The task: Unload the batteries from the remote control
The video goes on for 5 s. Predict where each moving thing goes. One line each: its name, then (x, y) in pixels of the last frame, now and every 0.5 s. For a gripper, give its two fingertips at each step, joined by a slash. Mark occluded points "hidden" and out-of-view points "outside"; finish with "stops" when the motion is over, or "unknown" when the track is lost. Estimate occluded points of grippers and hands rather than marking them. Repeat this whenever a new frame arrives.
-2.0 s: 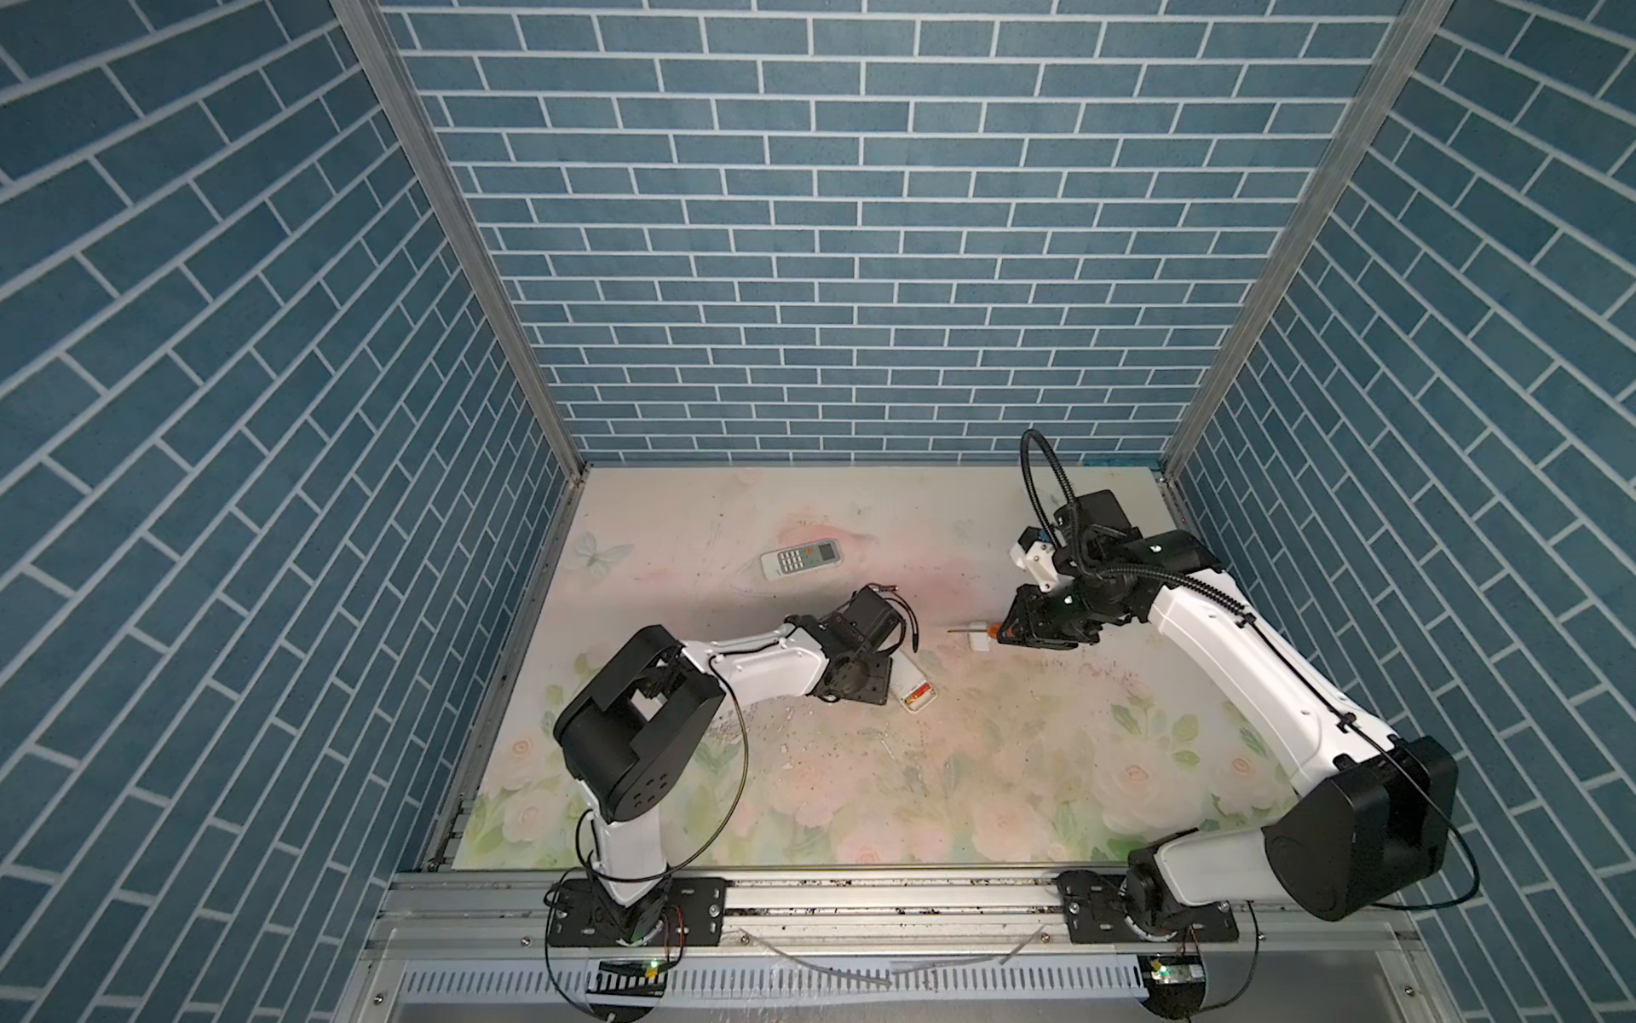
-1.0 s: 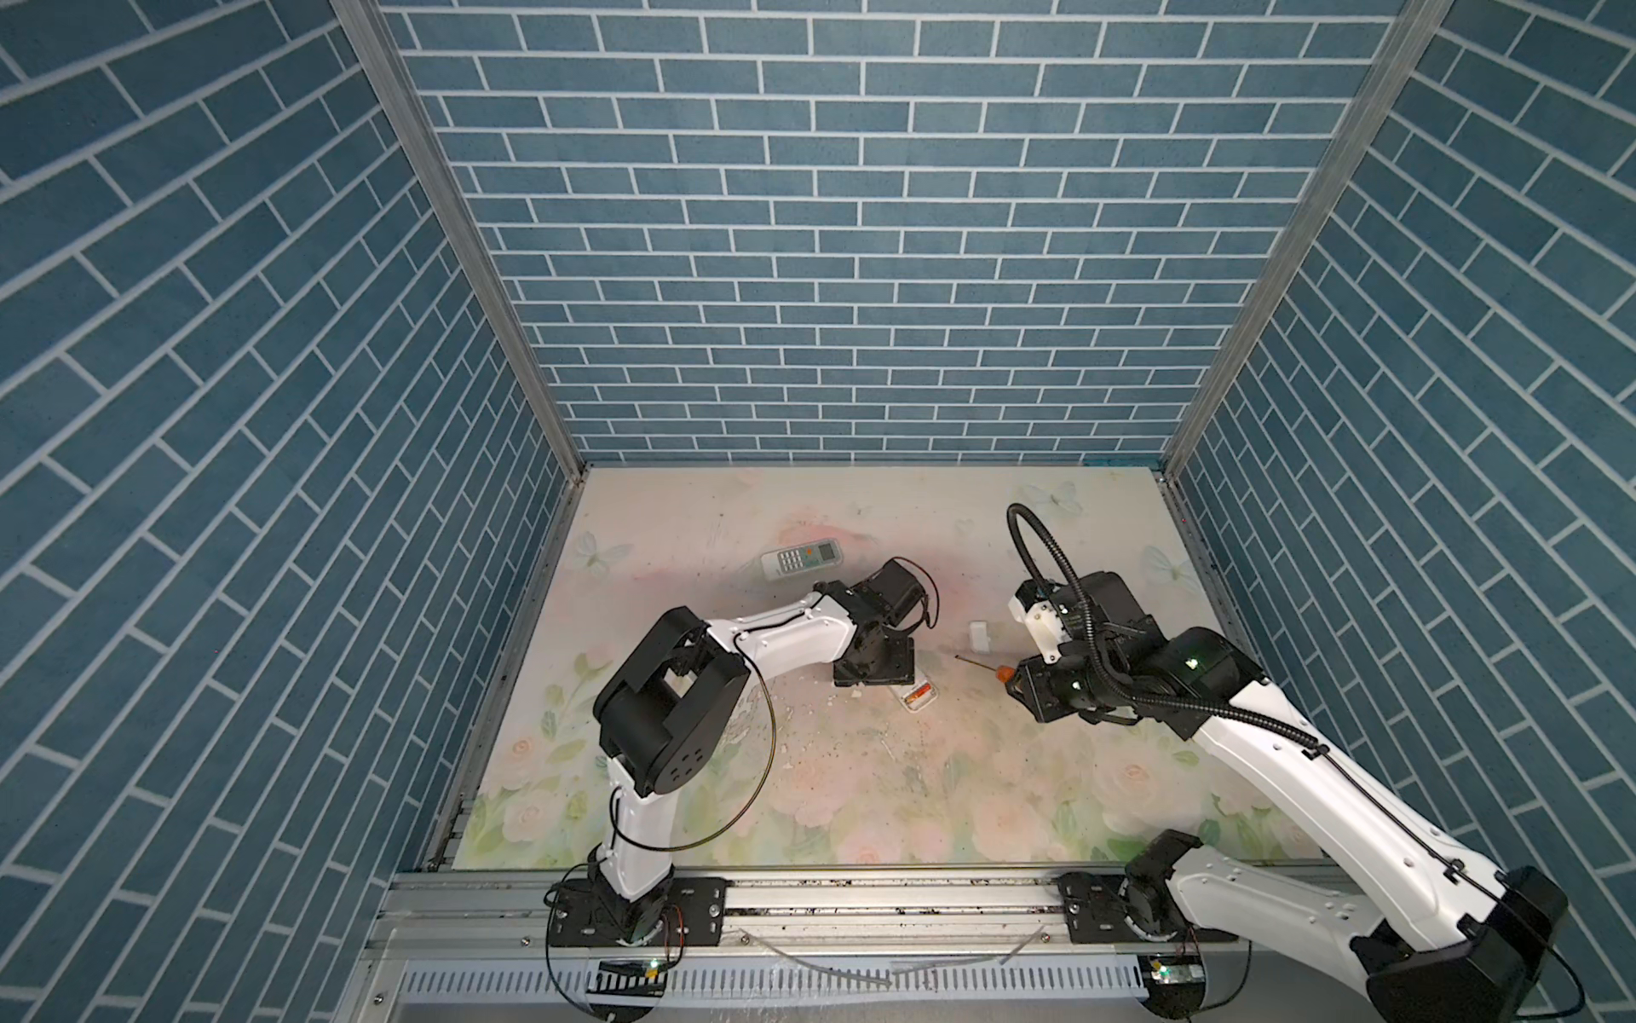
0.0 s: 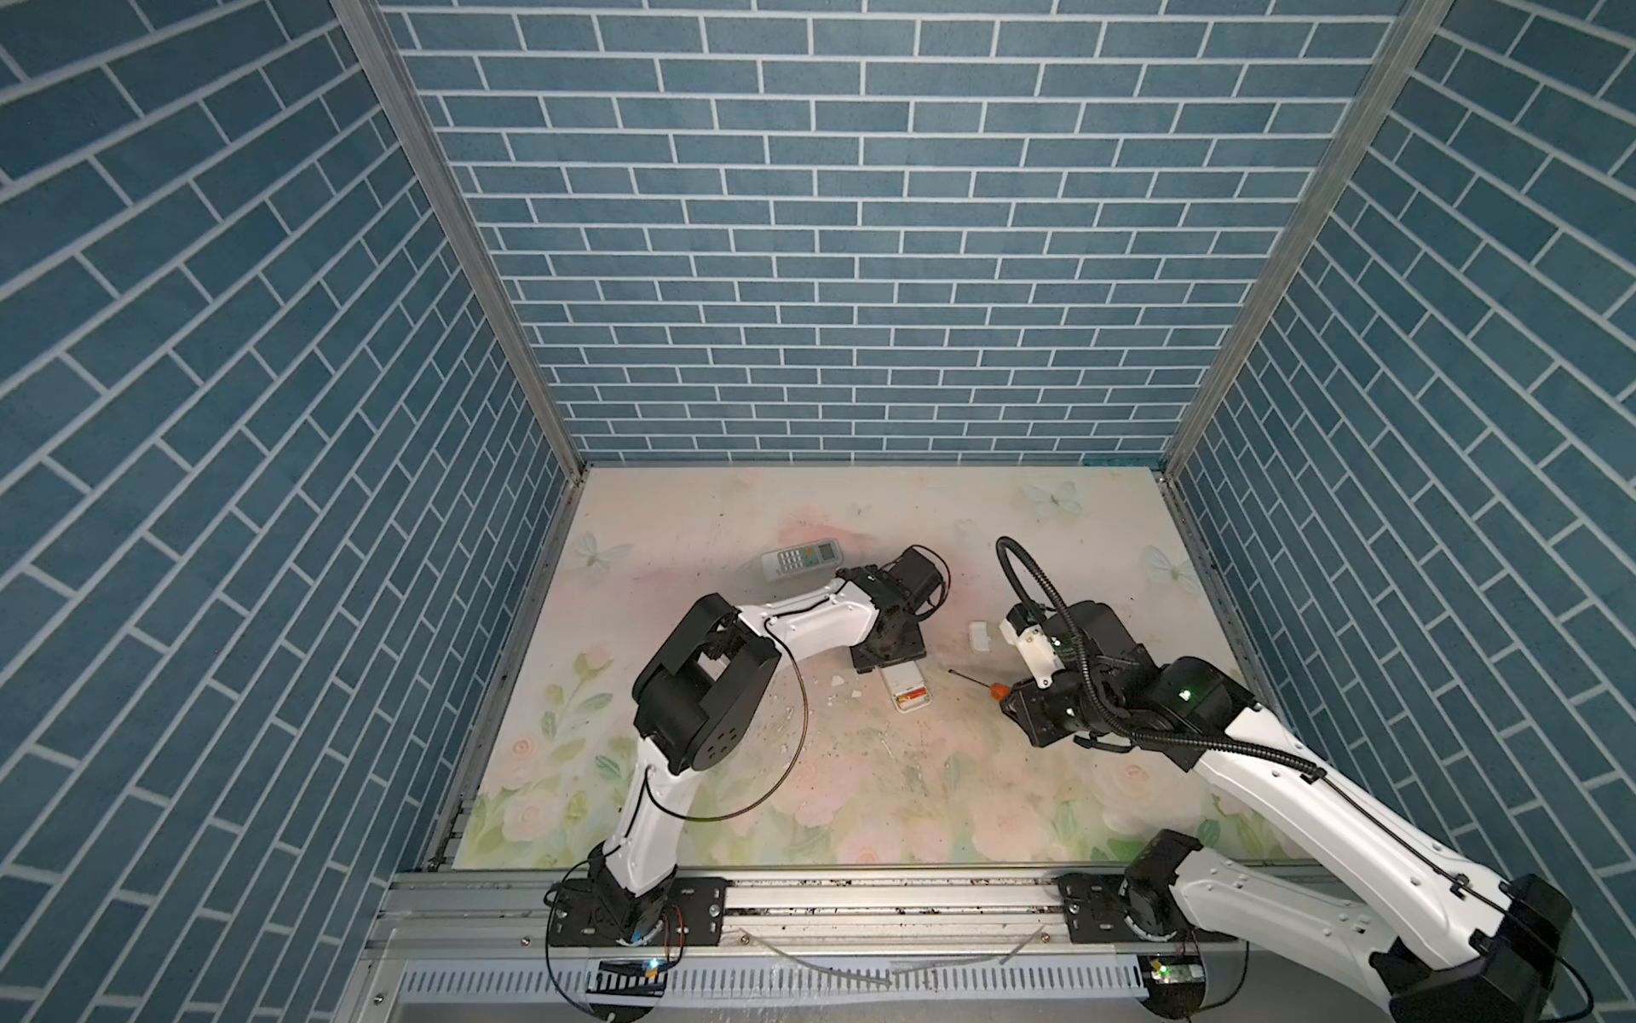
orange-handled screwdriver: (1002, 691) (982, 711) (965, 722) (958, 729) (953, 727) (951, 726) (963, 726) (970, 724) (953, 728) (931, 737) (935, 740)
robot's right gripper: (1003, 707)/(1016, 701) (980, 722)/(994, 715) (963, 733)/(977, 728) (957, 746)/(971, 741) (950, 745)/(965, 741) (949, 744)/(963, 741) (955, 745)/(970, 741) (967, 735)/(983, 732) (944, 739)/(960, 735) (930, 739)/(947, 737) (923, 752)/(940, 751)

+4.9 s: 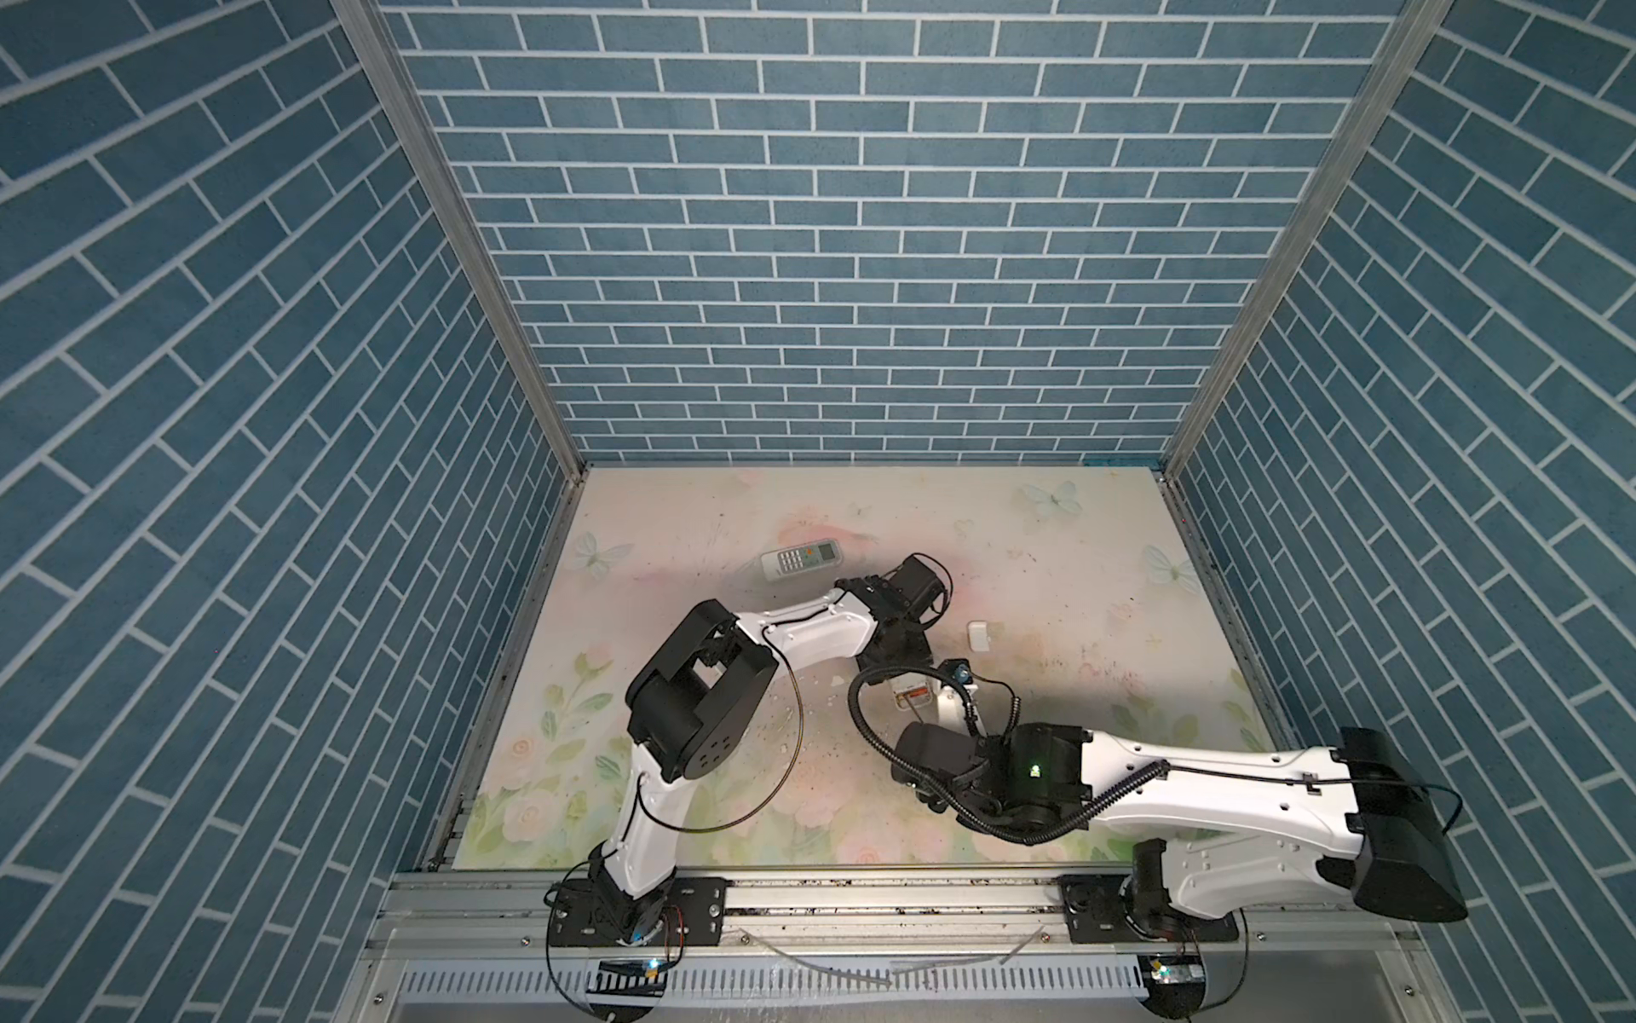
orange-handled screwdriver: (933, 739) (941, 744) (941, 744) (941, 744) (940, 743) (939, 742) (941, 742) (958, 742) (974, 742) (981, 715) (983, 679)
orange battery: (910, 693) (913, 696) (913, 696) (913, 696) (913, 696) (914, 696) (926, 692) (982, 676) (1038, 660) hidden hidden
robot's left gripper: (887, 680)/(917, 669) (887, 680)/(917, 669) (887, 680)/(918, 669) (887, 680)/(918, 669) (887, 680)/(918, 669) (888, 681)/(919, 670) (888, 682)/(919, 671) (892, 680)/(923, 669) (894, 681)/(933, 667) (870, 708)/(917, 693) (824, 681)/(873, 665)
robot's right gripper: (923, 749)/(940, 748) (944, 759)/(960, 759) (942, 757)/(958, 758) (934, 759)/(950, 760) (934, 755)/(950, 757) (933, 752)/(948, 755) (930, 751)/(945, 754) (930, 748)/(945, 751) (966, 750)/(981, 752) (1018, 733)/(1034, 735) (1018, 680)/(1034, 682)

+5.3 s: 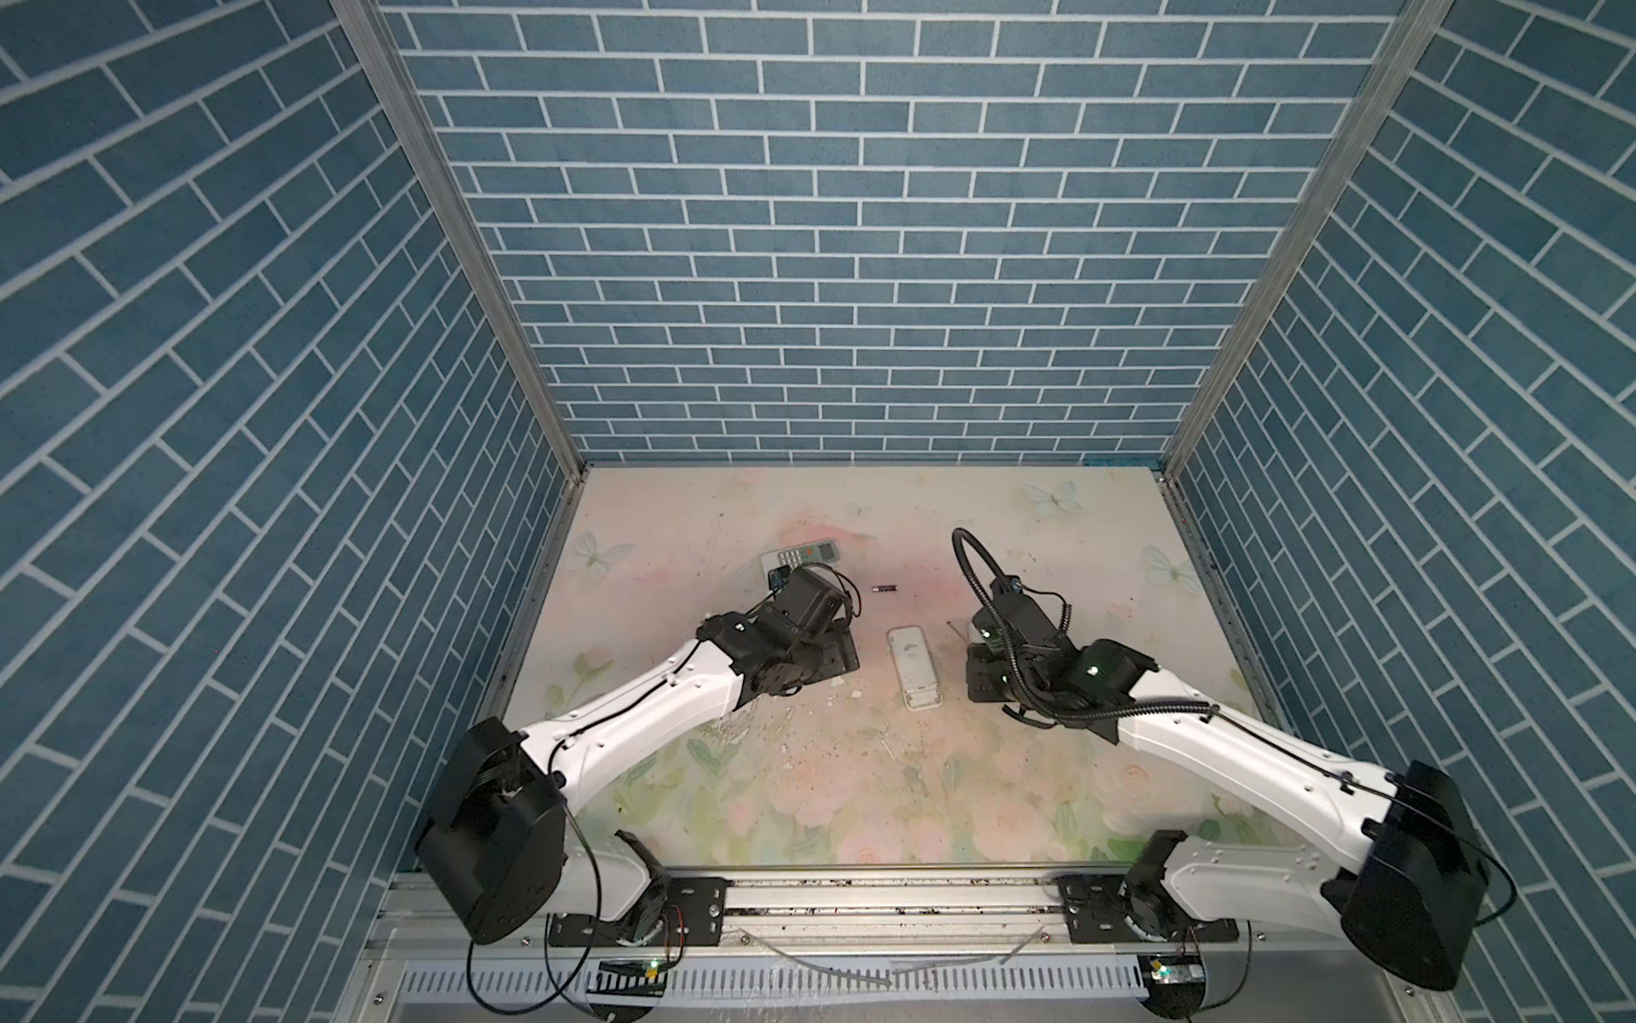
orange-handled screwdriver: (984, 657) (959, 656) (963, 663) (972, 684) (987, 716) stops
robot's left gripper: (799, 664)/(849, 648) (781, 661)/(831, 644) (780, 665)/(829, 647) (779, 665)/(827, 646) (776, 665)/(824, 645) (772, 669)/(821, 649) (762, 632)/(815, 611) (788, 559)/(843, 580) (784, 540)/(819, 580) stops
robot's right gripper: (971, 663)/(986, 663) (948, 657)/(962, 656) (953, 673)/(967, 673) (962, 689)/(975, 690) (976, 740)/(995, 742) (965, 743)/(994, 744) (966, 730)/(1000, 730) (988, 690)/(1025, 689) (996, 672)/(1034, 672) (987, 661)/(1021, 662) (988, 661)/(1017, 661)

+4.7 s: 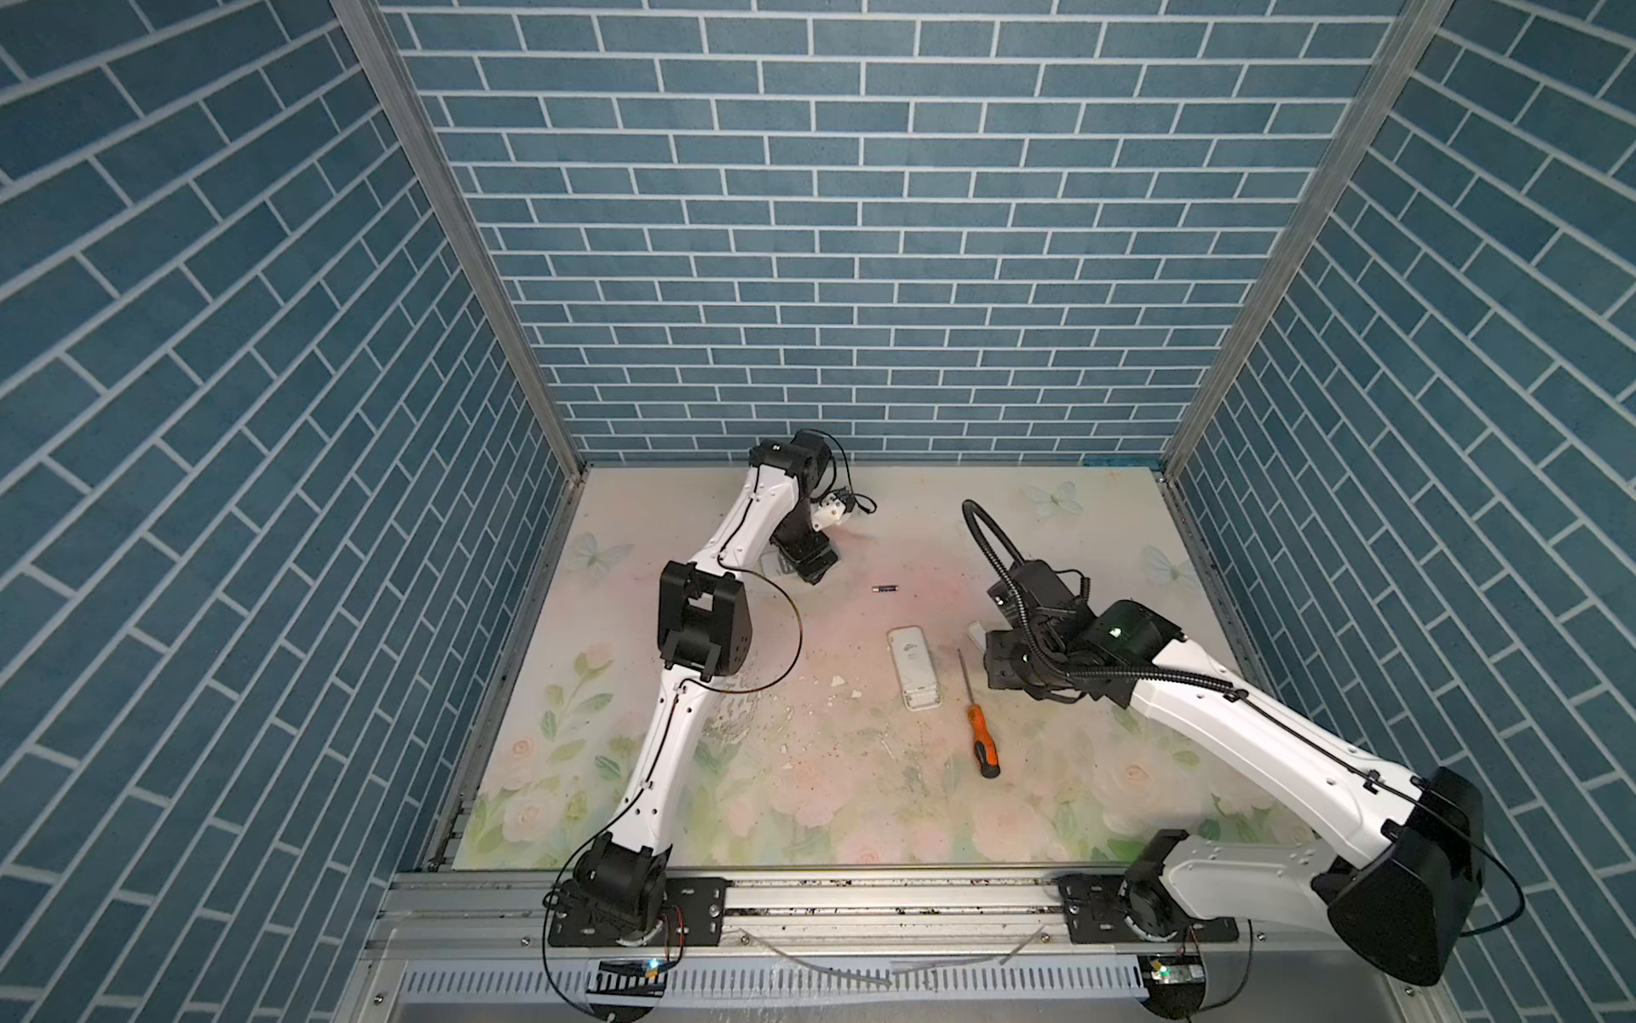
remote control with grey buttons and display: (800, 558) (800, 558) (800, 558) (800, 558) (792, 590) (820, 663) (840, 699) stops
robot's left gripper: (782, 545)/(815, 580) (772, 550)/(806, 582) (773, 551)/(805, 581) (780, 568)/(804, 586) (778, 601)/(804, 614) (804, 689)/(836, 700) (824, 721)/(864, 729) (829, 701)/(873, 709) (827, 696)/(863, 703) (829, 697)/(863, 699) (844, 711)/(877, 708)
robot's right gripper: (987, 661)/(1020, 661) (981, 660)/(1006, 661) (980, 658)/(1000, 659) (988, 650)/(1007, 651) (993, 650)/(1011, 651) (982, 655)/(999, 656) (989, 666)/(1006, 667) (991, 667)/(1008, 668) (996, 670)/(1013, 670) (988, 673)/(1005, 674) (944, 667)/(957, 668)

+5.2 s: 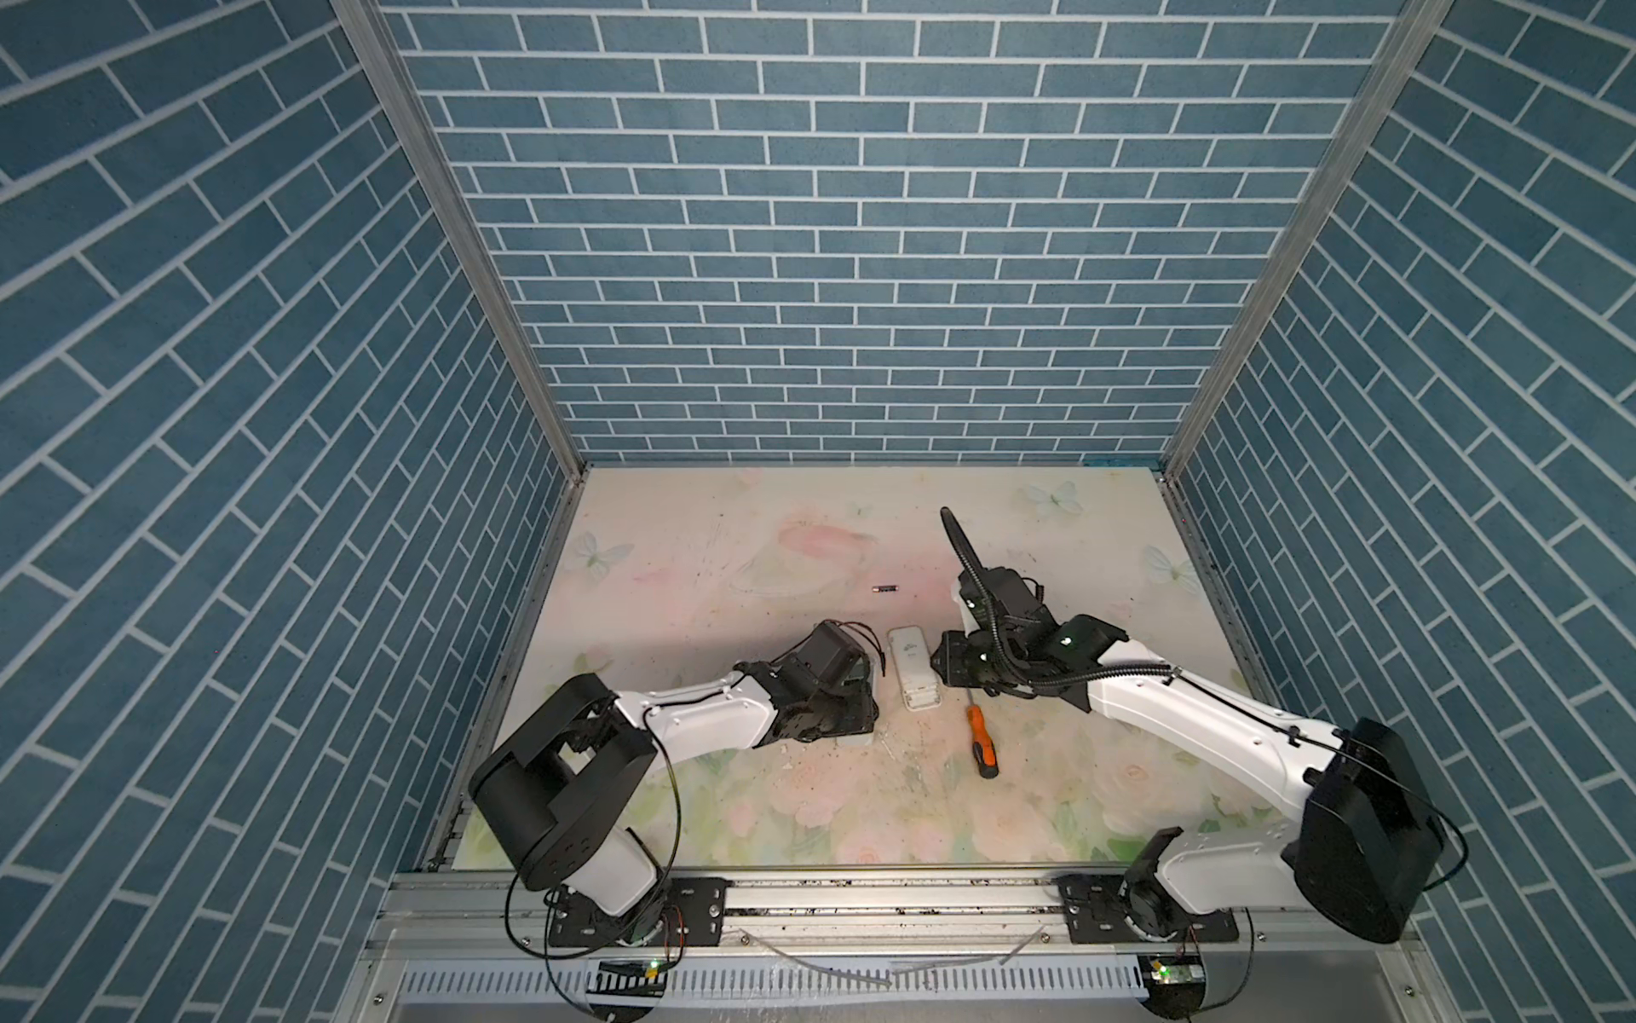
remote control with grey buttons and display: (844, 701) (851, 685) (854, 649) (851, 623) (854, 617) (849, 621) (852, 622) (856, 624) (849, 626) (832, 638) (822, 648)
robot's left gripper: (843, 716)/(876, 712) (844, 708)/(875, 703) (841, 674)/(868, 661) (847, 652)/(868, 633) (852, 646)/(871, 626) (852, 653)/(868, 631) (848, 652)/(868, 623) (805, 620)/(830, 585) (795, 633)/(821, 593) (805, 649)/(826, 613) (814, 647)/(830, 620)
robot's right gripper: (931, 662)/(944, 663) (879, 658)/(896, 660) (871, 656)/(892, 656) (868, 660)/(890, 657) (863, 661)/(882, 658) (858, 654)/(870, 652) (856, 652)/(865, 650) (868, 659)/(877, 656) (879, 665)/(886, 657) (875, 665)/(880, 656) (862, 667)/(866, 657)

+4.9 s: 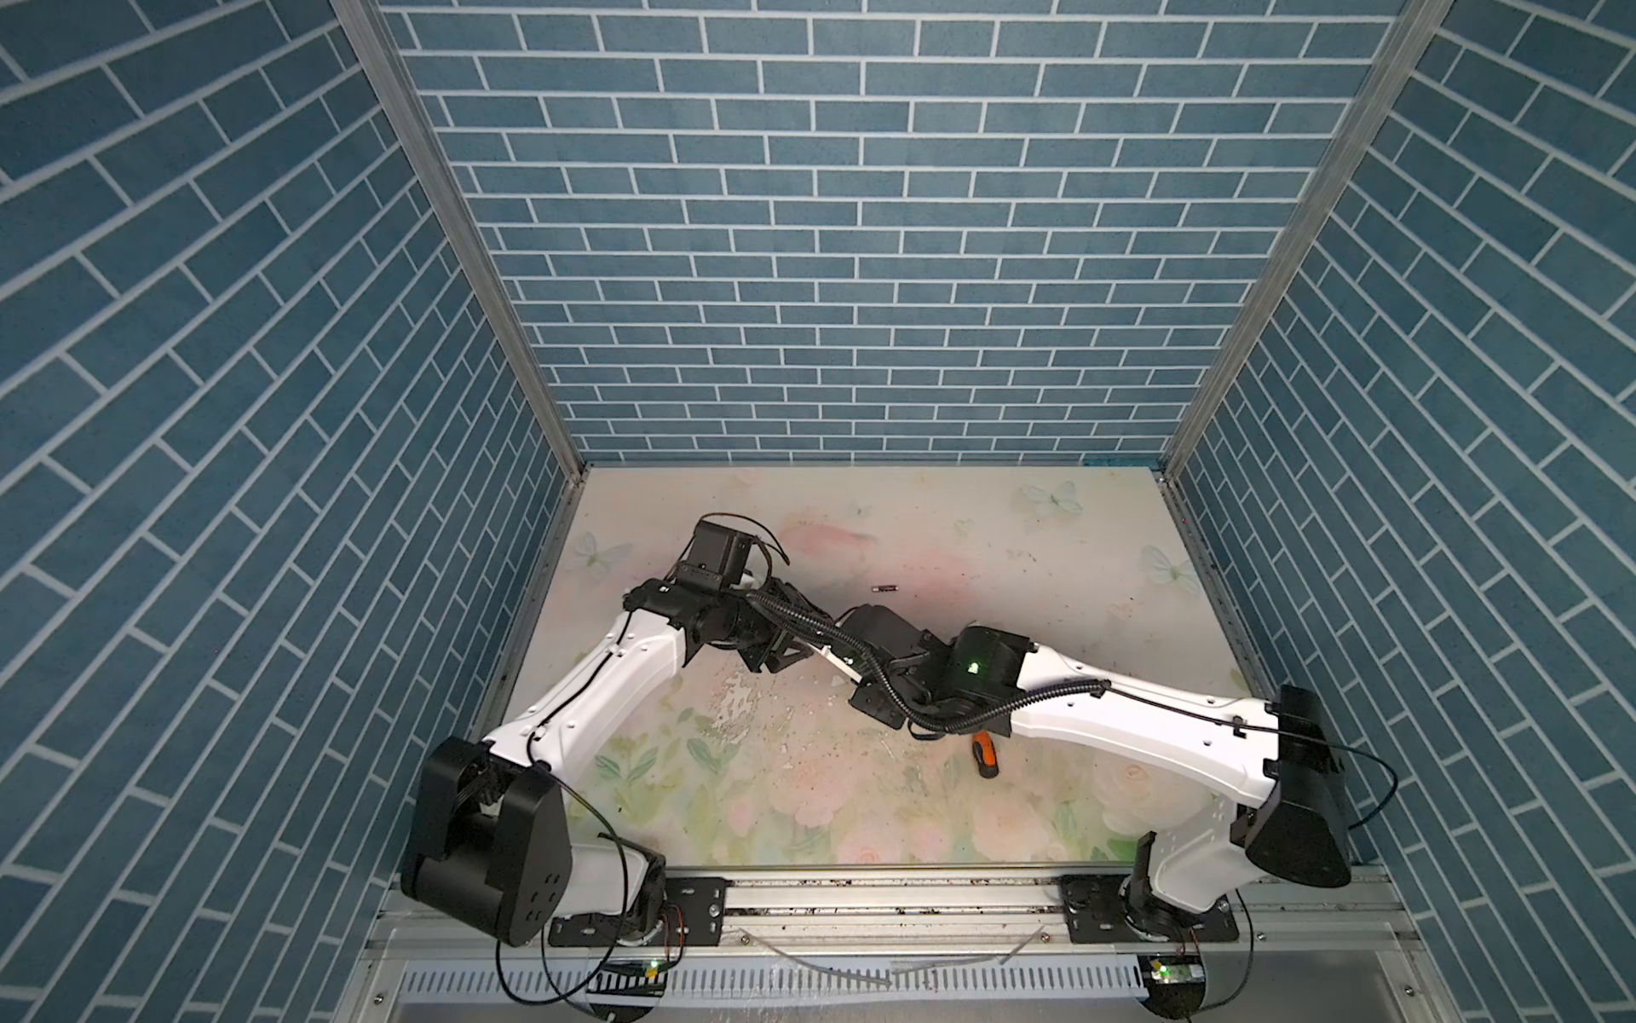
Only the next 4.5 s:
remote control with grey buttons and display: (823, 647) (815, 650) (806, 650) (815, 642) (819, 601) (818, 563) (823, 556) (828, 550) (828, 556) (828, 568)
robot's left gripper: (812, 648)/(830, 618) (820, 640)/(826, 628) (822, 637)/(826, 628) (821, 631)/(826, 622) (793, 578)/(797, 572) (806, 535)/(808, 531) (811, 534)/(814, 530) (810, 529)/(811, 525) (814, 534)/(816, 531) (815, 549)/(818, 545)
robot's right gripper: (863, 668)/(867, 658) (854, 665)/(858, 655) (853, 669)/(858, 653) (845, 666)/(865, 626) (880, 622)/(907, 611) (863, 567)/(885, 576) (854, 566)/(867, 574) (858, 561)/(868, 568) (858, 569)/(871, 577) (864, 576)/(875, 582)

